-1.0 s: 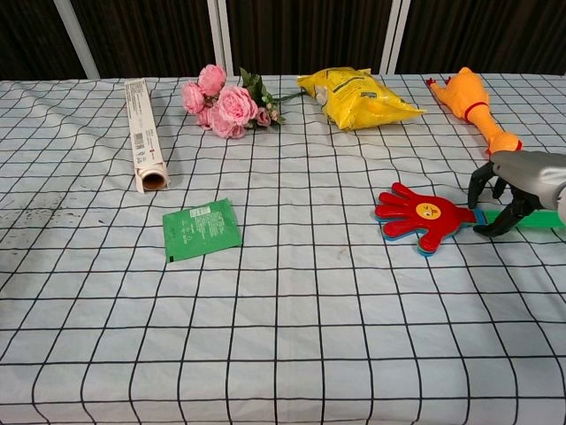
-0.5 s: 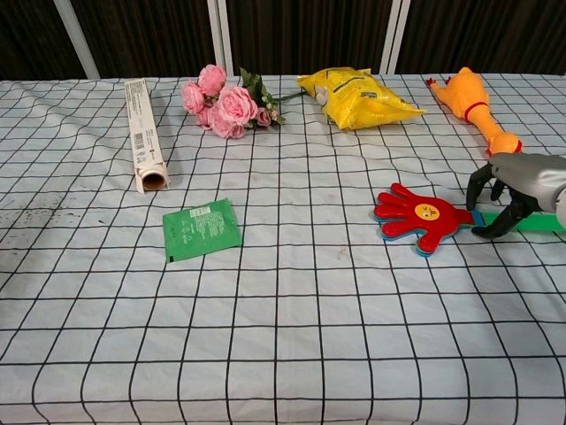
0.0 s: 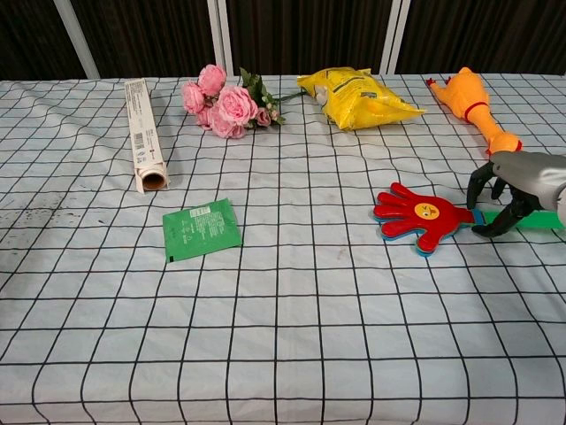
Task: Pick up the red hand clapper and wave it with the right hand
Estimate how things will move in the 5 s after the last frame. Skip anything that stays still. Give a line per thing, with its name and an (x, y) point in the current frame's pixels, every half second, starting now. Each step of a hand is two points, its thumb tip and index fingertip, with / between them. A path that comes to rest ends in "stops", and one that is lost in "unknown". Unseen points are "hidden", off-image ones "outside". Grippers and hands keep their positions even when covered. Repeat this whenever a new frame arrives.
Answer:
red hand clapper with green handle: (460, 219) (460, 217) (454, 203) (448, 185) (436, 141) (411, 75) (422, 166) (409, 124) (417, 127) (415, 85) (506, 25)
five-fingered robot hand: (473, 229)/(470, 207) (474, 228)/(471, 205) (469, 212)/(467, 190) (463, 195)/(463, 173) (447, 152)/(450, 131) (422, 89)/(427, 72) (431, 177)/(429, 152) (415, 138)/(415, 112) (424, 138)/(424, 112) (419, 100)/(424, 76) outside

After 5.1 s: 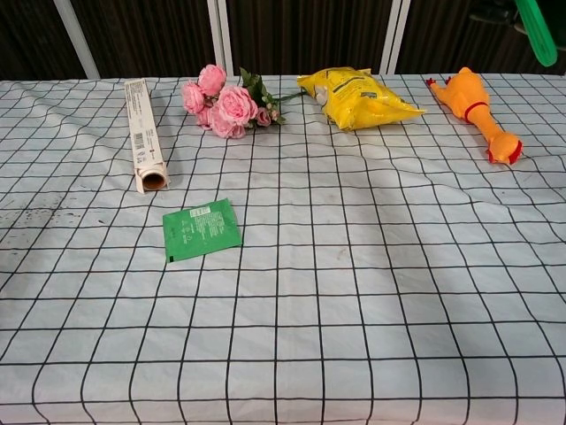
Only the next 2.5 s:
red hand clapper with green handle: (529, 13) (424, 121) (417, 71) (480, 62) (440, 141) (430, 177)
five-fingered robot hand: outside (432, 131)/(431, 106) (422, 85)/(428, 62) outside (440, 163)/(438, 142) (438, 184)/(435, 163)

